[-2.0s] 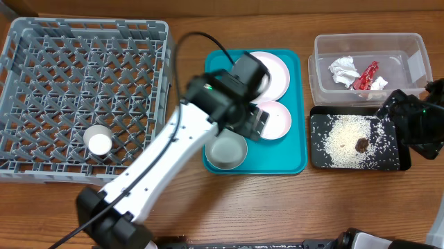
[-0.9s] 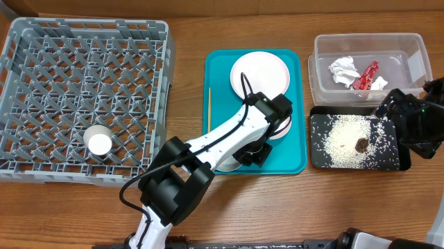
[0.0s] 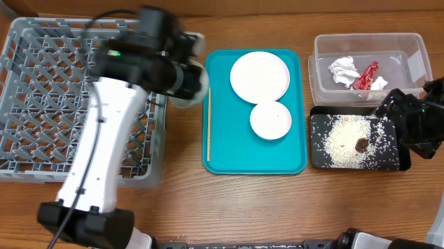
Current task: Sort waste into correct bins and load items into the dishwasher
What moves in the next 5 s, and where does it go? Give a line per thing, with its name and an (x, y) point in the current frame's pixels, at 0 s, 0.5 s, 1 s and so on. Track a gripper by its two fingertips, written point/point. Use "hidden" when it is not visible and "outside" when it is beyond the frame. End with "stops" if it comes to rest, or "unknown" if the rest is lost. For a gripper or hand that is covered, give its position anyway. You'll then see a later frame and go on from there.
gray bowl: (186, 84) (144, 71) (125, 75) (116, 69) (114, 65) (114, 65) (114, 65) (114, 67) (114, 71) (120, 68) (127, 55)
robot's left gripper: (198, 87)/(199, 87) (147, 71)/(147, 71) (129, 78)/(129, 77) (102, 92)/(106, 81) (100, 89)/(104, 79) (120, 57)/(146, 57) (114, 66)/(140, 69) (128, 78)/(140, 80) (133, 79)/(133, 79) (145, 71)/(145, 71) (140, 45)/(140, 45)

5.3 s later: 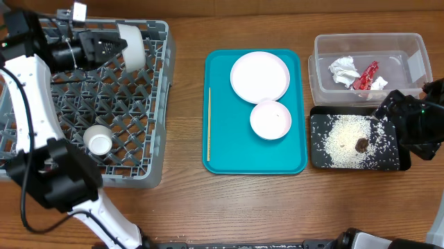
gray bowl: (131, 48) (128, 68) (121, 85) (118, 91) hidden (118, 91) stops
pink bowl: (271, 120) (271, 120) (271, 120) (271, 120) (271, 120) (271, 120) (271, 120) (271, 121) (270, 122) (268, 124) (270, 111)
robot's left gripper: (126, 43)/(126, 43) (117, 60)/(117, 60) (99, 90)/(99, 80) (70, 85)/(82, 71) (135, 67)/(174, 67) (244, 83)/(276, 99) (277, 122)/(285, 128) (270, 126)/(281, 136) (284, 120)/(297, 130) (280, 139)/(281, 140) (279, 132)/(279, 132)
robot's right gripper: (372, 116)/(404, 143) (372, 116)/(404, 143) (372, 116)/(404, 143) (372, 116)/(404, 143) (376, 123)/(410, 151) (381, 124)/(414, 153) stops

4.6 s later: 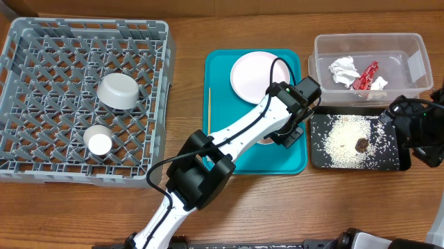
pink bowl: (268, 124) (270, 107) (212, 65) (154, 44) (145, 41) (139, 47) (130, 55) (124, 60) stops
robot's left gripper: (279, 139)/(280, 139) (282, 122)/(282, 122) (227, 64)/(227, 64) (154, 38)/(154, 38) (143, 35)/(143, 35) (130, 43)/(130, 41) (101, 72)/(104, 54) (55, 65)/(80, 47) (61, 105)/(99, 83) (136, 117)/(177, 110) (210, 108)/(212, 108)

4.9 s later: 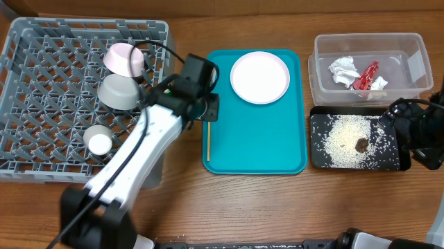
wooden chopstick: (209, 124) (209, 124) (209, 124) (207, 125) (203, 125) (200, 125) stops
teal tray: (255, 111) (255, 111) (255, 111) (252, 112) (246, 114) stops
robot's left gripper: (201, 106)/(211, 107) (216, 124)/(216, 124) (210, 125)/(210, 125) (207, 130)/(207, 130) (197, 138)/(197, 138) (192, 150)/(192, 150) (187, 165)/(187, 165) (190, 165)/(190, 165) (204, 101)/(204, 101) (201, 103)/(201, 103) (198, 102)/(198, 102)

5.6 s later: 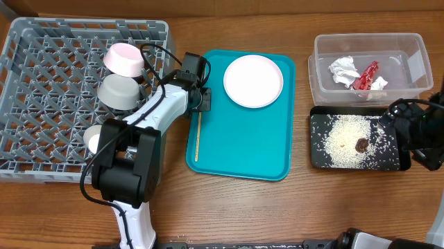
wooden chopstick: (199, 124) (195, 125) (191, 126) (190, 126) (190, 126) (190, 126) (190, 126) hidden hidden hidden hidden
teal tray: (243, 115) (238, 115) (233, 115) stops
pale pink plate: (253, 81) (249, 81) (244, 82) stops
robot's left gripper: (197, 103)/(197, 103) (189, 110)/(189, 110) (183, 106)/(183, 106) (170, 123)/(170, 123) (173, 138)/(173, 138) (173, 141)/(173, 141) (173, 146)/(173, 146) (181, 159)/(181, 159) (183, 162)/(183, 162) (187, 168)/(187, 168) (180, 167)/(182, 166)

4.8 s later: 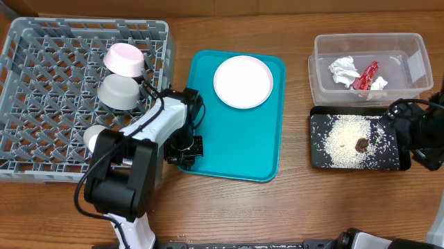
robot's left gripper: (187, 169)/(188, 169) (170, 162)/(170, 162) (169, 161)/(169, 161) (164, 163)/(164, 163) (161, 158)/(161, 158) (165, 146)/(165, 146) (168, 144)/(168, 144) (173, 151)/(173, 151) (172, 159)/(172, 159) (177, 130)/(196, 129) (191, 137)/(204, 136)

